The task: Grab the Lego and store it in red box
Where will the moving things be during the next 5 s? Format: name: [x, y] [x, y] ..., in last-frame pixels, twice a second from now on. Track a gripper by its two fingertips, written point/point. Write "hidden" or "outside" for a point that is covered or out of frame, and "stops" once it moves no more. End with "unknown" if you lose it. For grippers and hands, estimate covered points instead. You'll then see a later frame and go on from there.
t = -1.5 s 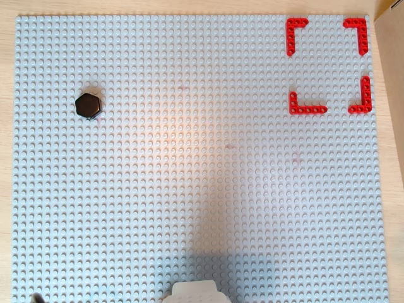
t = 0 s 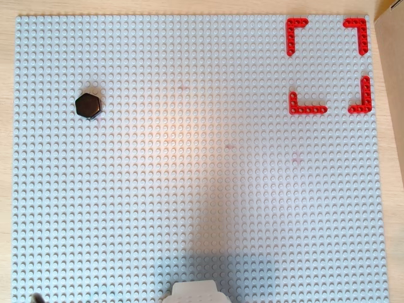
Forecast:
white robot gripper: outside outside outside [109, 228]/[145, 219] [99, 185]/[132, 176] [89, 142]/[119, 132] [84, 118]/[112, 108] [80, 108]/[105, 99] [75, 109]/[98, 100] [63, 117]/[84, 106] [66, 114]/[89, 103]

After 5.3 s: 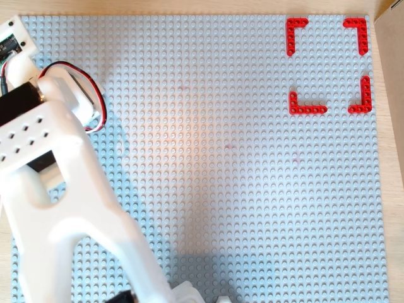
white robot gripper: [67, 112]/[90, 101] [74, 116]/[97, 104] [74, 115]/[96, 103] [73, 114]/[96, 102] [73, 114]/[95, 102] [69, 112]/[93, 100] [67, 112]/[93, 99] [72, 113]/[96, 101] [74, 113]/[95, 102] [74, 113]/[95, 102] [88, 101]/[112, 92]

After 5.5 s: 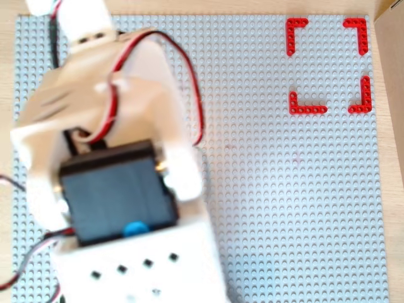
white robot gripper: [105, 86]/[133, 79] [307, 68]/[333, 73] [313, 68]/[337, 75] [310, 76]/[333, 83] [309, 73]/[339, 82] [284, 109]/[312, 117] [260, 145]/[286, 151] [235, 181]/[259, 186] outside outside outside

